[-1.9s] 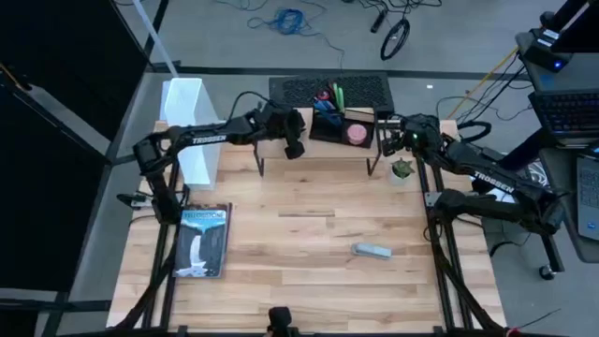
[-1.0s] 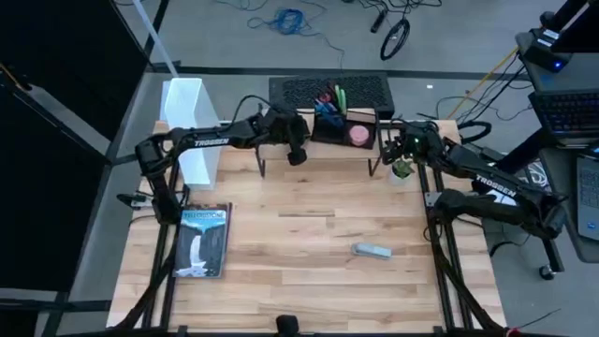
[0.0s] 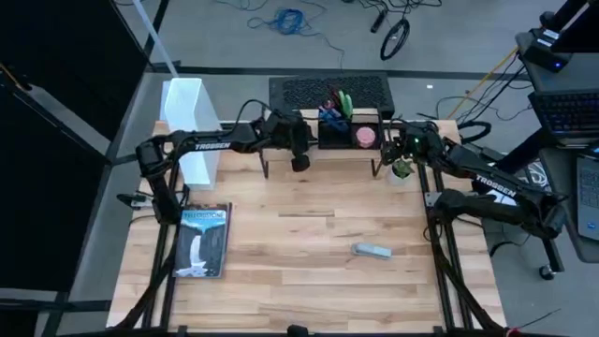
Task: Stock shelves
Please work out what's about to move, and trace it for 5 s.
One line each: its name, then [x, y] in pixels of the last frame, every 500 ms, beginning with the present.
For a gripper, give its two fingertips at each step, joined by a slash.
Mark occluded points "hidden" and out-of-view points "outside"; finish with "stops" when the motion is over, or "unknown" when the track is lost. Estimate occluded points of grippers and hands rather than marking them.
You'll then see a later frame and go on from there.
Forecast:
left gripper: [318, 143]/[318, 139] [312, 140]/[312, 137] [300, 144]/[300, 138] [277, 162]/[277, 155] [246, 193]/[246, 184] [228, 188]/[219, 180] [217, 172]/[200, 169] [212, 167]/[194, 166] [217, 168]/[200, 166] [221, 172]/[209, 168] [217, 191]/[207, 187]
right gripper: [382, 150]/[382, 129] [384, 153]/[384, 134] [383, 156]/[385, 140] [368, 160]/[375, 151] [337, 192]/[339, 181] [315, 208]/[316, 197] [305, 213]/[307, 203] stops

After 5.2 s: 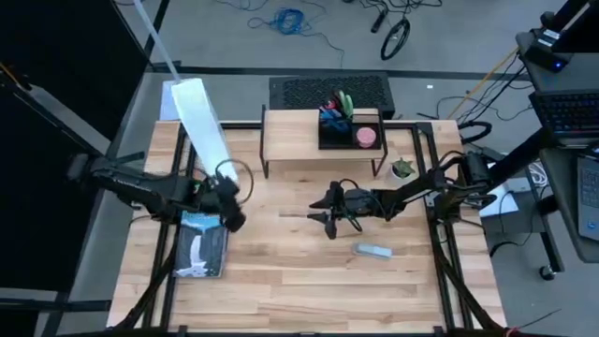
blue Yellowstone book: [200, 242] [200, 242] [202, 244] [211, 246] [222, 247] [222, 247] [222, 247] [225, 247] [230, 246] [232, 246] [235, 246]
left gripper: [214, 199]/[206, 196] [206, 227]/[199, 222] [204, 240]/[199, 237] [213, 244]/[208, 242] [225, 244]/[219, 242] [224, 243]/[217, 240] [220, 241]/[210, 234] stops
right gripper: [306, 216]/[308, 206] [307, 226]/[308, 215] [309, 236]/[309, 225] [310, 240]/[310, 229] [310, 240]/[310, 229] [306, 243]/[305, 232] [280, 247]/[277, 239] [258, 246]/[253, 239] [254, 237]/[251, 230] [258, 226]/[257, 221] [259, 221]/[258, 218]

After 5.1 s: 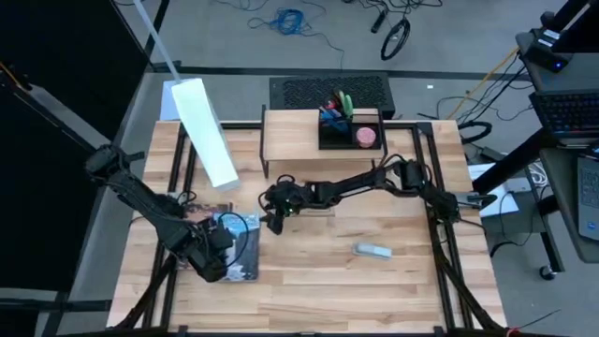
blue Yellowstone book: [235, 246] [235, 246] [235, 246] [235, 246] [235, 246] [235, 245] [236, 245] [232, 227] [230, 220] [227, 216] [226, 224]
left gripper: [223, 240]/[211, 230] [221, 240]/[209, 230] [219, 240]/[208, 230] [218, 241]/[207, 230] [218, 241]/[207, 230] [218, 241]/[207, 230] [218, 239]/[205, 228] [208, 230]/[199, 217] [206, 230]/[197, 216] [206, 231]/[197, 219] [208, 230]/[200, 222]
right gripper: [259, 221]/[258, 217] [257, 224]/[256, 221] [255, 228]/[254, 224] [252, 231]/[251, 227] [247, 236]/[247, 232] [243, 237]/[242, 232] [240, 235]/[239, 231] [237, 218]/[236, 214] [233, 213]/[232, 210] stops

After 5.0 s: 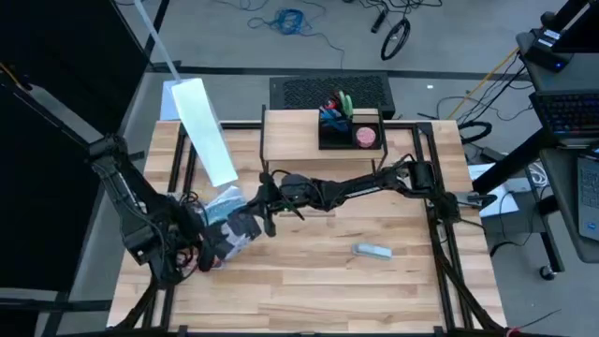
blue Yellowstone book: [226, 224] [225, 225] [226, 221] [230, 209] [235, 184] [229, 178] [224, 171] [218, 169] [214, 165] [210, 154] [208, 142]
left gripper: [208, 230]/[200, 222] [207, 228]/[203, 225] [209, 227]/[205, 223] [214, 216]/[210, 213] [223, 194]/[219, 191] [222, 186]/[218, 184] [222, 179]/[217, 178] [218, 177]/[213, 176] [214, 173]/[210, 172] [210, 162]/[205, 162] [208, 153]/[204, 153]
right gripper: [233, 213]/[232, 209] [232, 210]/[231, 206] [247, 210]/[246, 198] [274, 206]/[274, 190] [316, 199]/[320, 184] [318, 202]/[322, 187] stops

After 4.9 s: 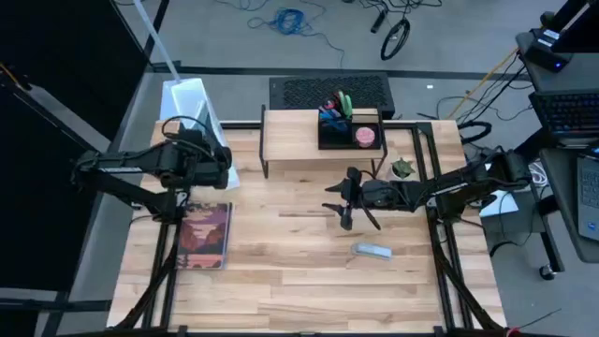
blue Yellowstone book: [207, 142] [212, 143] [214, 149] [217, 154] [218, 157] stops
left gripper: [207, 153]/[202, 153] [214, 154]/[210, 154] [216, 160]/[211, 161] [218, 165]/[214, 166] [220, 167]/[215, 168] [223, 167]/[211, 168] [224, 166]/[203, 166] [224, 167]/[196, 165] [224, 172]/[195, 167] [224, 178]/[197, 170] [223, 182]/[197, 173]

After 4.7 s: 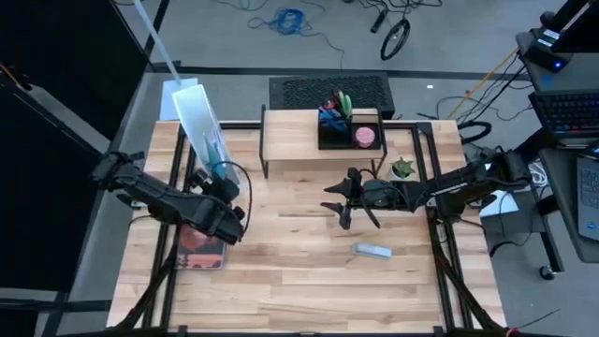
left gripper: [224, 181]/[197, 171] [223, 183]/[197, 174] [223, 182]/[197, 174] [226, 168]/[202, 163] [226, 161]/[204, 156] [229, 160]/[206, 155] [232, 166]/[210, 162] [231, 186]/[209, 181] [221, 210]/[199, 205] [214, 233]/[192, 224] [217, 242]/[197, 230]
right gripper: [320, 204]/[323, 190] [320, 205]/[322, 191] [319, 207]/[321, 192] [316, 212]/[317, 198] [313, 218]/[314, 203] [313, 218]/[314, 203] [313, 218]/[314, 203] [313, 218]/[314, 203] [307, 232]/[308, 218] [294, 254]/[294, 240] [275, 266]/[275, 251]

